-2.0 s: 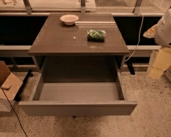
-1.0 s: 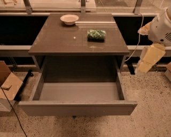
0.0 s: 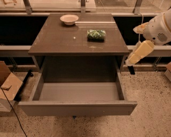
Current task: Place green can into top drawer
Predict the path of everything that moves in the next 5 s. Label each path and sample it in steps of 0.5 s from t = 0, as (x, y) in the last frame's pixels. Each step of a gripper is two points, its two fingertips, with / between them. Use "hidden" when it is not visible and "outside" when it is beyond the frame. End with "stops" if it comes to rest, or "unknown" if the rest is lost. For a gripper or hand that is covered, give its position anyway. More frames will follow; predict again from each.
green can: (96, 35) (96, 35) (96, 35) (96, 35) (96, 35) (96, 35) (96, 35) (96, 35) (96, 35) (95, 35) (91, 35)
robot gripper with yellow fingers: (128, 64)/(134, 30) (124, 59)/(130, 27) (121, 55)/(127, 26) (119, 51)/(124, 25) (117, 49)/(122, 25) (115, 49)/(120, 25) (110, 49)/(114, 25) (105, 48)/(109, 24) (101, 49)/(105, 25) (98, 49)/(101, 28) (96, 46)/(97, 34)

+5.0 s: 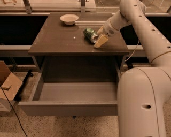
green can: (91, 35) (89, 35) (89, 35) (90, 36) (90, 36) (90, 36) (90, 36) (87, 36) (84, 36) (89, 36) (98, 39)
robot gripper with yellow fingers: (96, 46)/(97, 34) (95, 42)/(96, 36) (96, 44)/(97, 32) (96, 47)/(98, 27) (94, 46)/(98, 27) (91, 45)/(98, 27) (88, 45)/(96, 29) (86, 44)/(91, 33) (85, 43)/(89, 34) (92, 43)/(95, 32) (101, 46)/(103, 33)

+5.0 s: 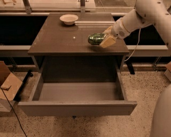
green can: (98, 39) (106, 48) (113, 59) (112, 62) (107, 71) (100, 78) (94, 82) (90, 85) (89, 87) (88, 89) (88, 90)
robot gripper with yellow fingers: (101, 46)/(103, 33) (111, 55)/(111, 42) (120, 66)/(118, 51) (119, 69)/(116, 55) (114, 77)/(111, 63) (107, 84)/(104, 71) (100, 88)/(98, 75) (96, 91)/(94, 79) (95, 93)/(93, 81) (95, 95)/(92, 82) (94, 97)/(91, 83)

